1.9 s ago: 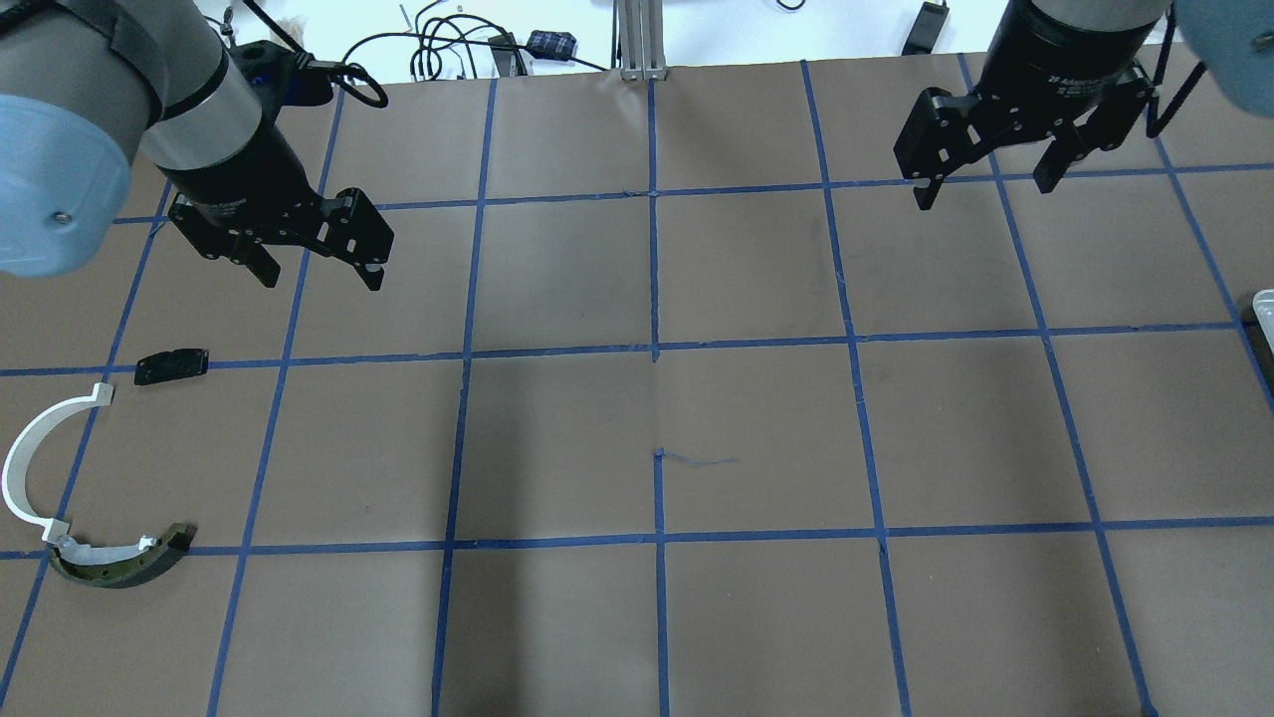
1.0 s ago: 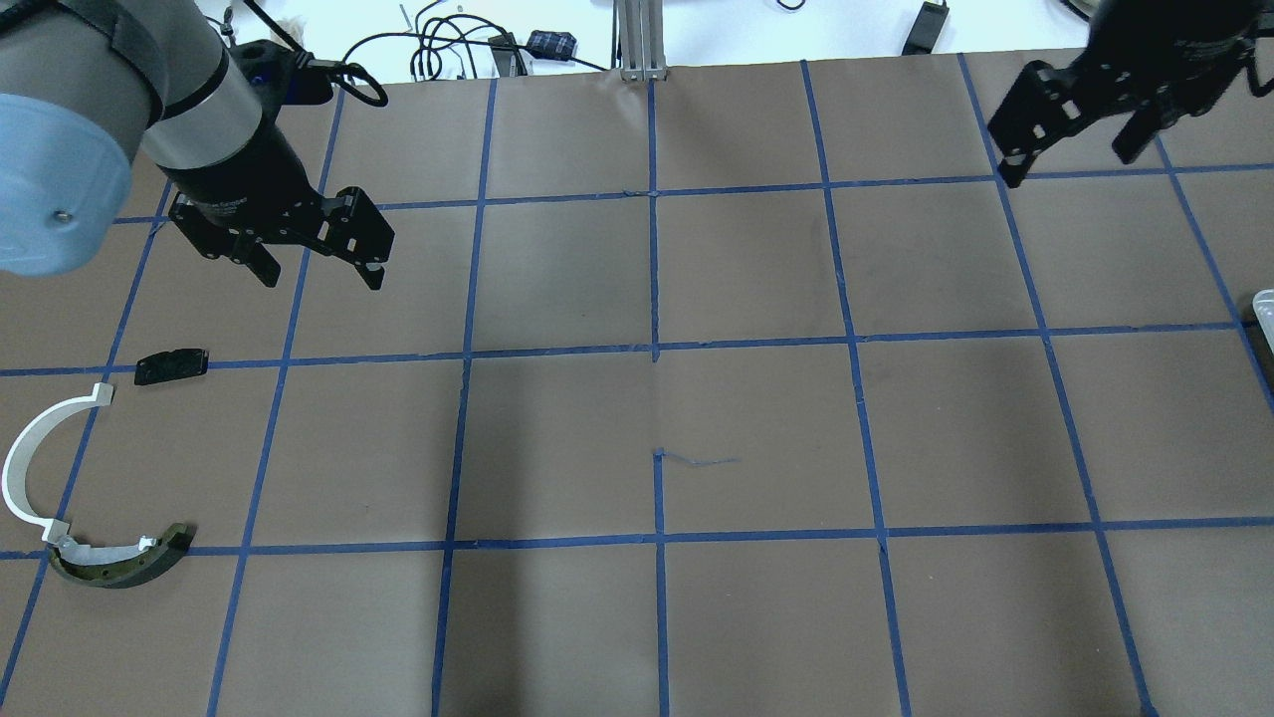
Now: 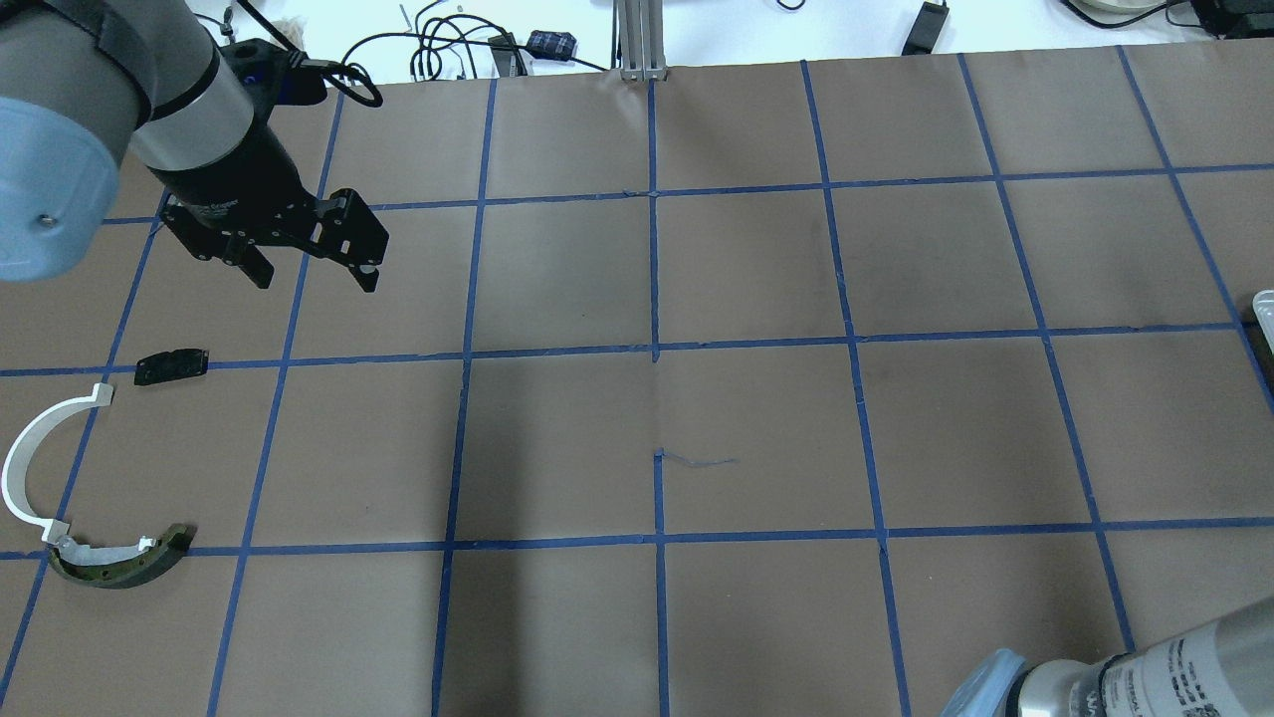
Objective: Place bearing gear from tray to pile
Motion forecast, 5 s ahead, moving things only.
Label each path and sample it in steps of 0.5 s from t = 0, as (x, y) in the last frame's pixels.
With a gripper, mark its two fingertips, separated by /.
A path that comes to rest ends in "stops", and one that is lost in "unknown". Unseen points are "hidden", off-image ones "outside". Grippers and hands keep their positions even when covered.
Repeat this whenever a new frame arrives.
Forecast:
small black bearing gear: hidden hidden hidden hidden hidden hidden hidden (1145, 211) (957, 211) (691, 301) (597, 371)
robot's right gripper: outside outside outside outside outside outside outside outside (960, 202)/(980, 198) (650, 308)/(669, 308) (596, 386)/(616, 386)

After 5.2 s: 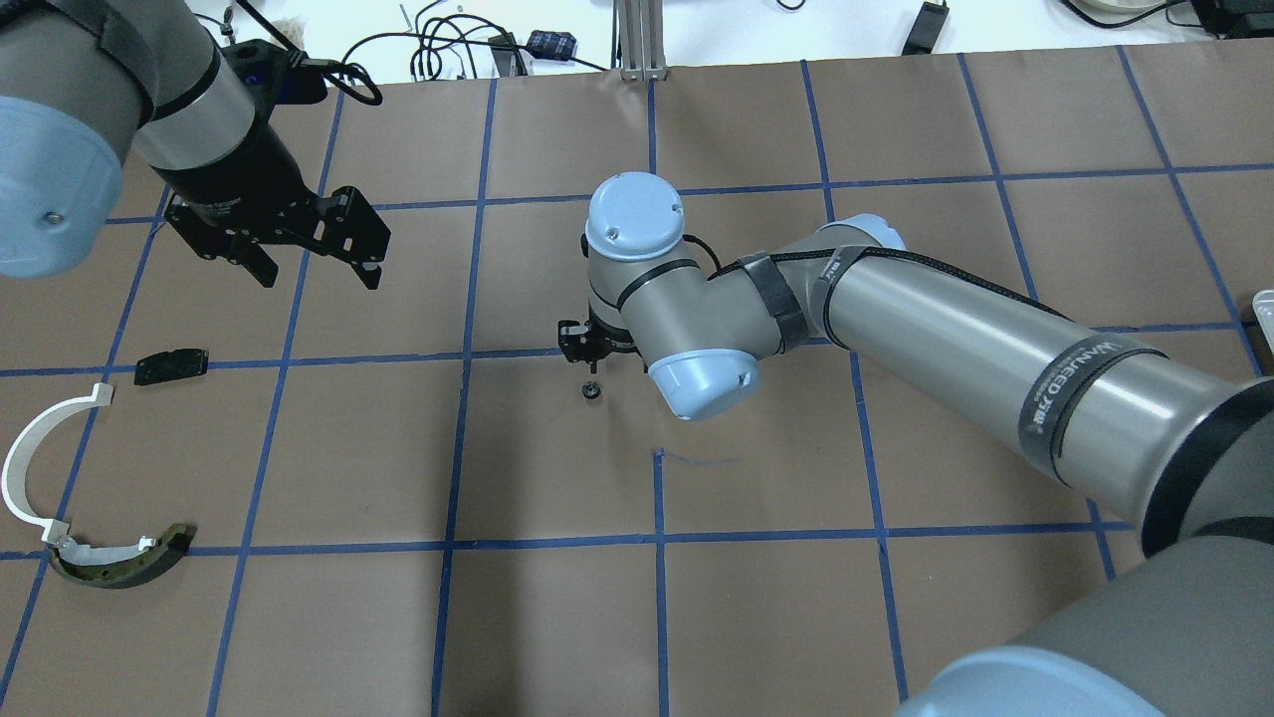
small black bearing gear: (591, 390) (591, 390) (591, 390) (591, 390) (591, 390) (591, 390) (591, 390) (590, 385) (462, 375) (313, 364) (164, 353)
robot's left gripper: (280, 281)/(374, 282) (320, 273)/(409, 275) (463, 286)/(541, 292) (542, 328)/(611, 340) (554, 359)/(620, 374) (557, 373)/(618, 389) (564, 384)/(613, 396) (582, 384)/(598, 389) (549, 332)/(565, 338) (367, 272)/(385, 275) (165, 336)/(184, 335)
robot's right gripper: (610, 371)/(651, 369) (794, 268)/(869, 259) (1112, 259)/(1191, 243) outside outside outside outside outside outside (1272, 258)/outside (896, 238)/(915, 240)

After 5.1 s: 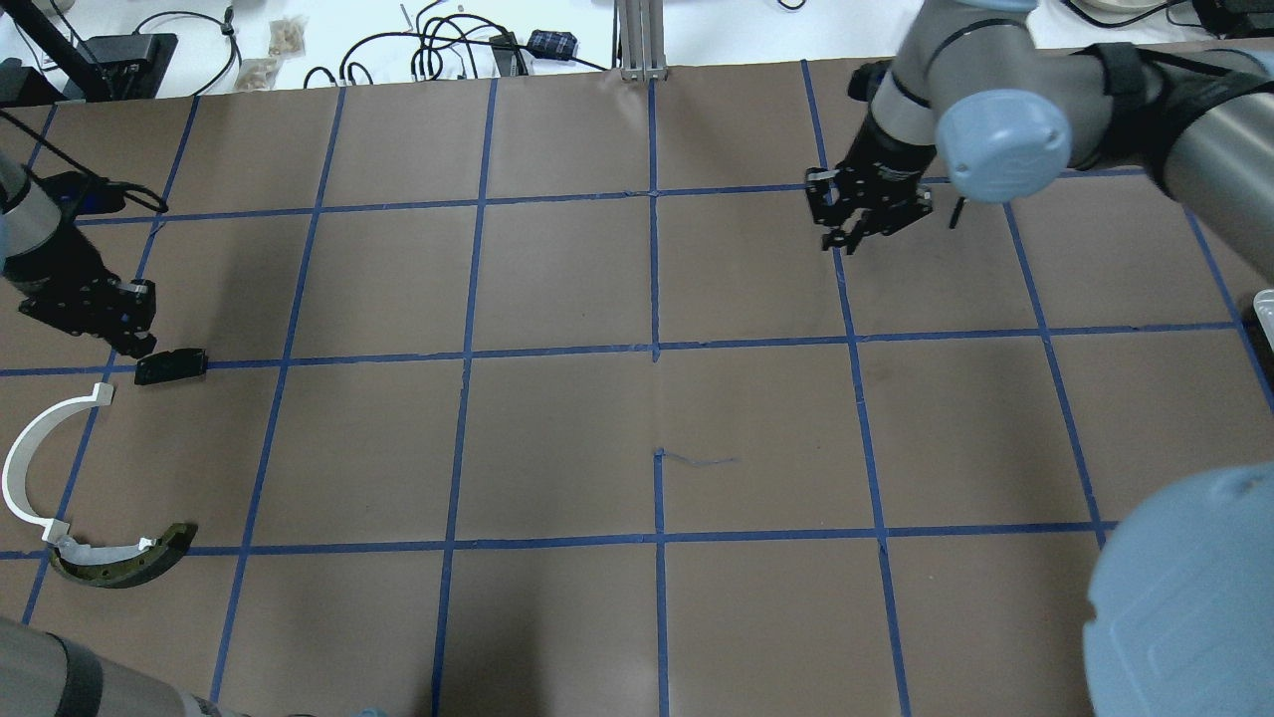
small black bearing gear: (137, 351) (132, 381) (127, 412) (122, 443) (121, 444) (121, 444) (121, 444) hidden hidden hidden hidden
small black bearing gear: (836, 243) (765, 290) (694, 337) (623, 383) stops
robot's left gripper: (140, 353)/(159, 351) (115, 430)/(132, 427) (114, 445)/(131, 442) (109, 446)/(140, 442) (95, 400)/(161, 395) (260, 284)/(330, 289) (455, 291)/(526, 298) (563, 331)/(631, 341) (584, 372)/(651, 382) (589, 381)/(649, 390) (605, 383)/(636, 388)
robot's right gripper: (836, 247)/(855, 250) (633, 344)/(651, 348) (618, 384)/(637, 390) (666, 296)/(732, 318) (864, 207)/(954, 216) (871, 199)/(979, 195) (888, 218)/(998, 210) (926, 193)/(1039, 180) (934, 188)/(1046, 180) (922, 195)/(1032, 188) (921, 208)/(1030, 201)

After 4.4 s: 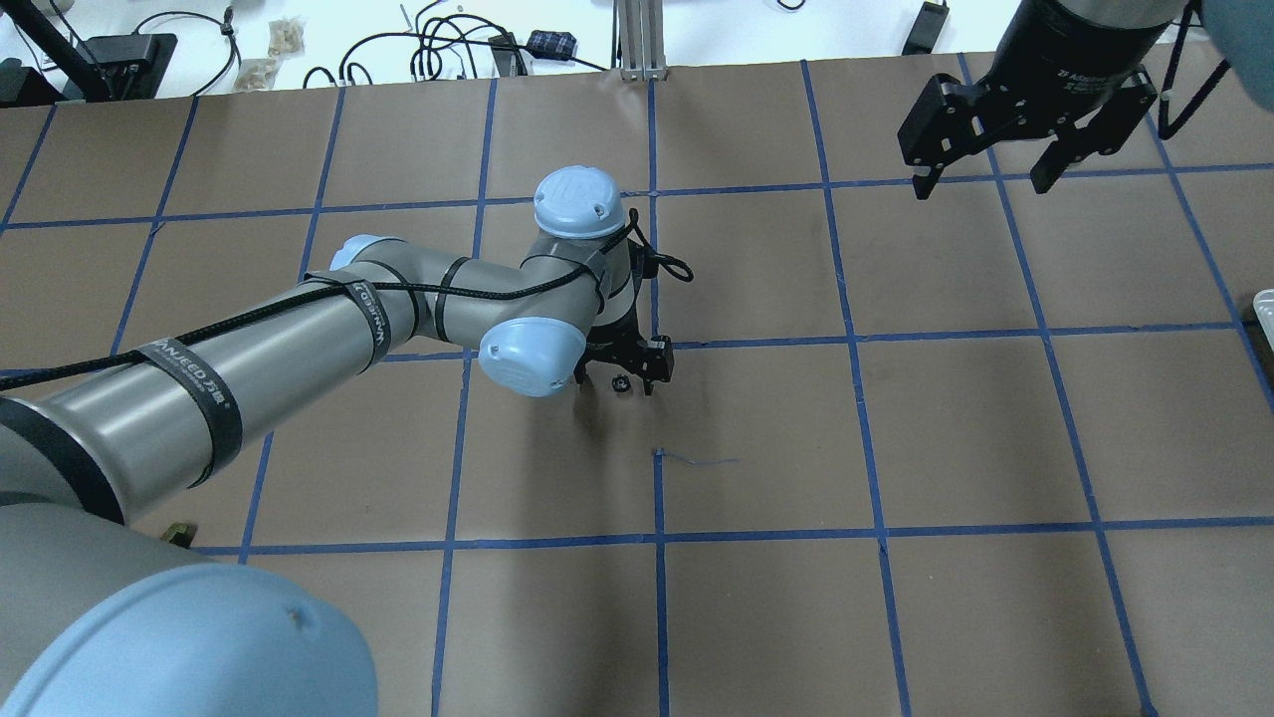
small black bearing gear: (621, 384) (621, 382) (572, 364) (430, 316) (259, 317) (153, 383) (126, 435) (129, 446) stops
robot's left gripper: (587, 380)/(650, 390) (605, 384)/(636, 389) (605, 368)/(624, 370) (488, 297)/(506, 297) (256, 324)/(274, 324) (132, 409)/(148, 409) (127, 442)/(142, 442) (125, 454)/(141, 454) (124, 454)/(140, 453) (118, 446)/(155, 444) (102, 370)/(167, 369)

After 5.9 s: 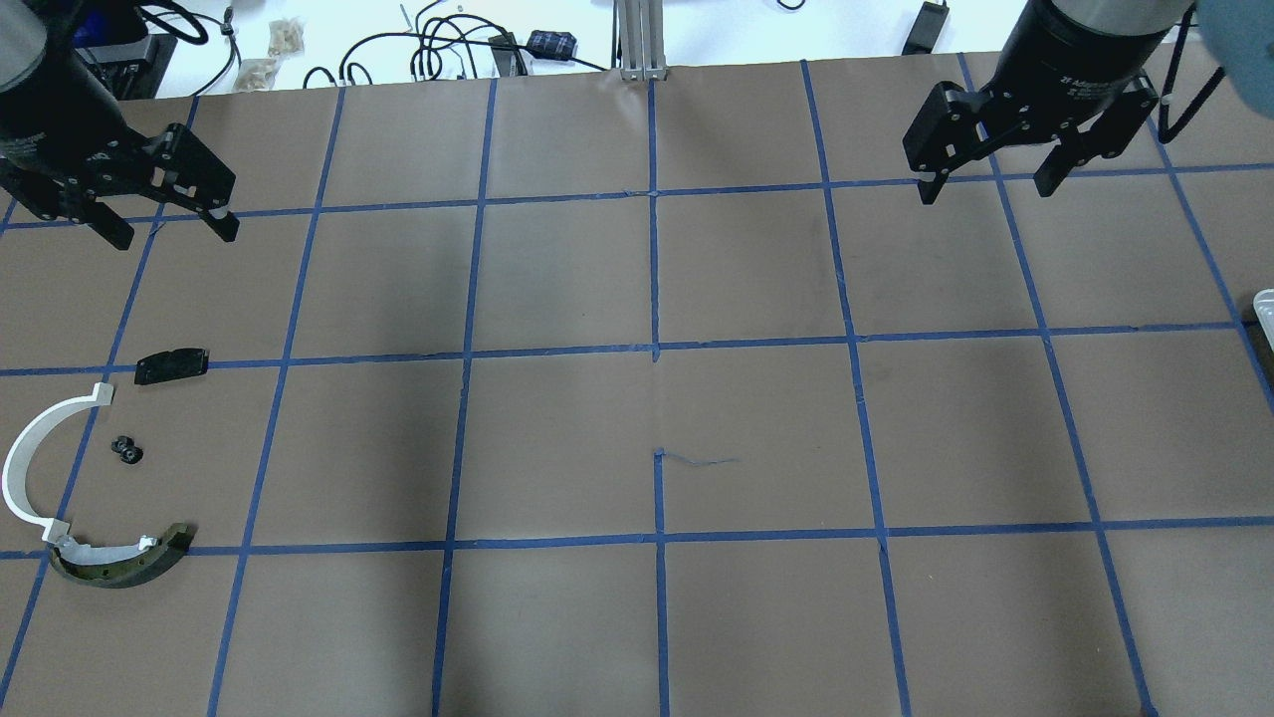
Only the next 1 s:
robot's left gripper: (137, 245)/(233, 237) (248, 256)/(344, 252) (265, 261)/(364, 256)

